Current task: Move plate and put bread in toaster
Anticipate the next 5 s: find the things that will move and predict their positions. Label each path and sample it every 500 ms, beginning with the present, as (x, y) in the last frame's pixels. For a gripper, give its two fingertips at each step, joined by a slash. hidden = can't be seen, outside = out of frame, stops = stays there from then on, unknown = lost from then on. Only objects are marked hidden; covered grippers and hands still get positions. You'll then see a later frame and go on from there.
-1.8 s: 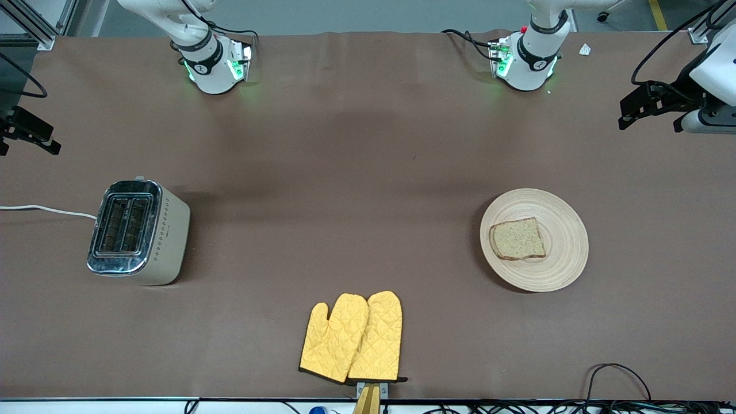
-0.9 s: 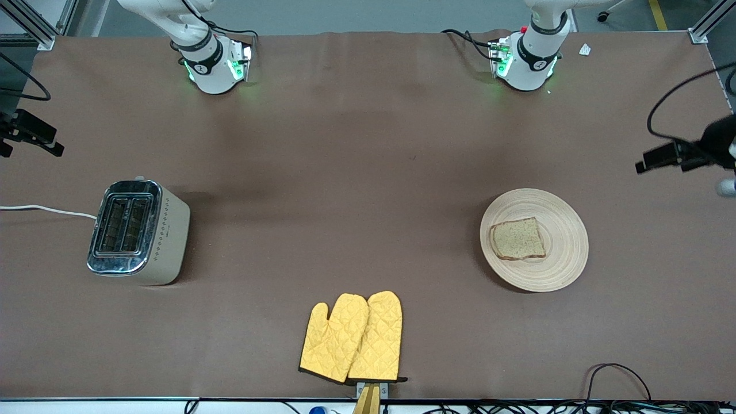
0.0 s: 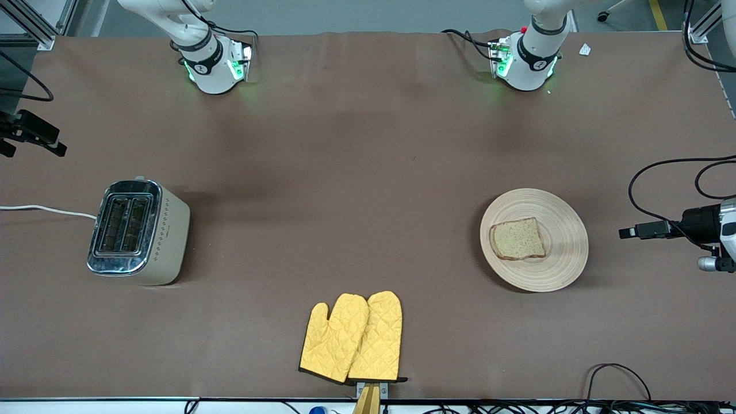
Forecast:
round wooden plate: (534, 239) (534, 239) (534, 239) (531, 239) (517, 238) (478, 239) (407, 232) (350, 225) (330, 231) stops
slice of bread: (519, 239) (519, 239) (519, 239) (516, 238) (499, 237) (459, 236) (391, 229) (335, 221) (315, 230) stops
robot's left gripper: (621, 235)/(640, 235) (608, 241)/(616, 247) (587, 242)/(592, 248) (577, 242)/(578, 244) (566, 245)/(567, 246) (530, 250)/(530, 252) (455, 247)/(456, 249) (394, 236)/(395, 238) (371, 237)/(372, 238) (373, 244)/(382, 248) (425, 284)/(442, 282)
robot's right gripper: (15, 153)/(63, 152) (16, 153)/(64, 153) (17, 154)/(64, 153) (18, 154)/(65, 154) (17, 154)/(65, 154) (16, 154)/(64, 154) (15, 154)/(63, 154) (15, 153)/(63, 153) (28, 155)/(73, 155) (97, 181)/(137, 178) (209, 204)/(245, 203)

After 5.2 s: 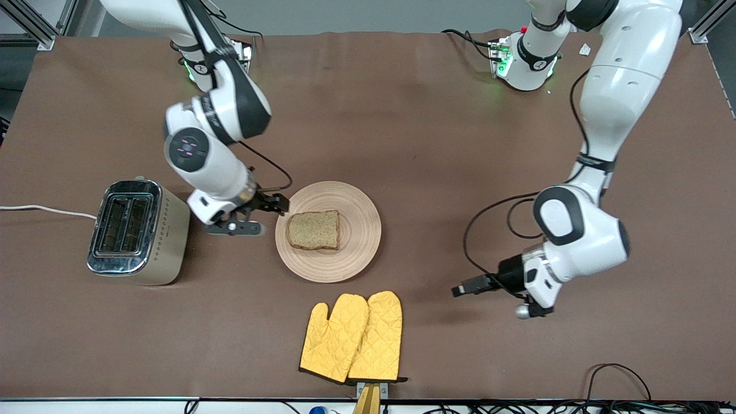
slice of bread: (314, 230) (314, 230) (314, 230) (314, 230) (311, 231) (275, 228) (194, 220) (106, 210) (86, 211) (103, 217) (120, 223)
robot's left gripper: (452, 293)/(471, 291) (489, 287)/(519, 284) (551, 262)/(592, 260) (609, 220)/(658, 214) (613, 168)/(663, 162) (621, 139)/(672, 133) (628, 137)/(680, 132) (632, 138)/(684, 132) (638, 136)/(691, 132) (634, 136)/(686, 132) (629, 135)/(682, 132)
robot's right gripper: (246, 211)/(280, 212) (269, 226)/(298, 229) (281, 231)/(300, 234) (289, 233)/(297, 234) (291, 230)/(293, 230) (250, 222)/(252, 223) (159, 218)/(161, 218) (66, 216)/(70, 216) (66, 221)/(69, 220) (91, 226)/(94, 226) (116, 227)/(121, 228)

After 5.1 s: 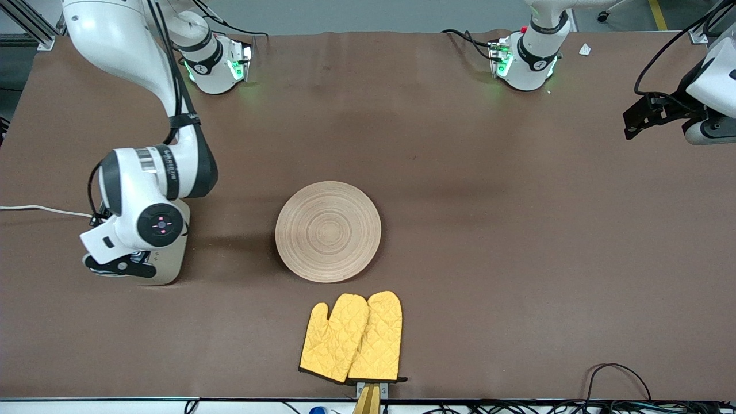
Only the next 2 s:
robot's right gripper: (111, 226)/(124, 229) (107, 217)/(150, 224) (53, 191)/(96, 196) (17, 155)/(62, 158) (8, 142)/(54, 145)

